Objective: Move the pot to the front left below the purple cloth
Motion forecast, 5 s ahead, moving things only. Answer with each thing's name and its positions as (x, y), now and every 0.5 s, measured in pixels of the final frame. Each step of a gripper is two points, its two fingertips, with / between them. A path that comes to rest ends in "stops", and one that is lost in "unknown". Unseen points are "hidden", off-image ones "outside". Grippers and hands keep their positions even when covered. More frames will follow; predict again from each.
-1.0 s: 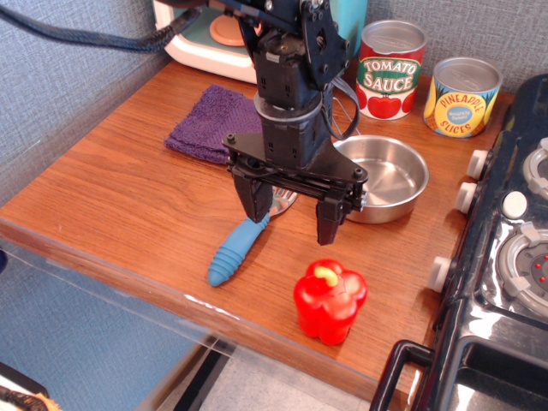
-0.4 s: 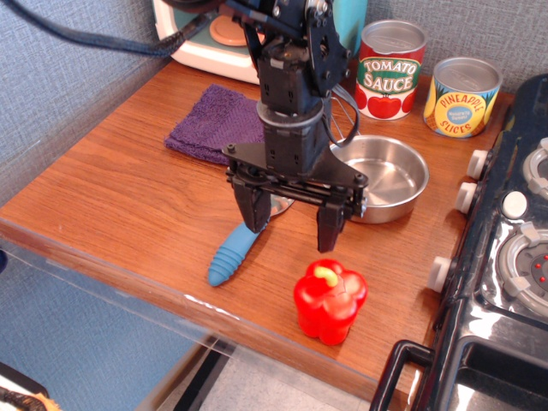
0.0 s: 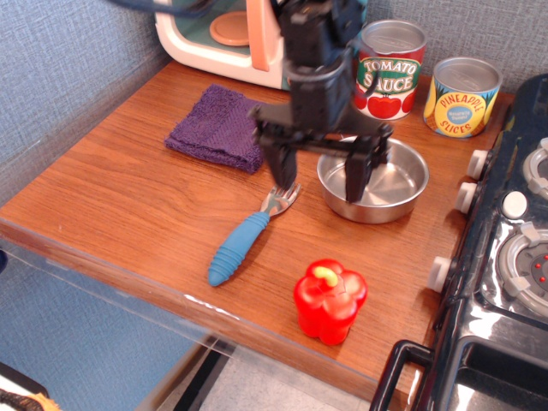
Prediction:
small silver pot with wire handle: (372, 177) (372, 177) (372, 177) (370, 177) (363, 176) (365, 178) (229, 188) (144, 191) (134, 183) (128, 192) (124, 198)
black robot gripper: (285, 188)/(353, 202) (357, 182)/(423, 203) (381, 194)/(437, 217) (380, 204)/(418, 222) (398, 206)/(412, 217) (411, 200)/(428, 209) (284, 205)/(301, 212) (192, 200)/(210, 205) (178, 193)/(196, 198) (181, 187)/(218, 190) (182, 183)/(231, 185)

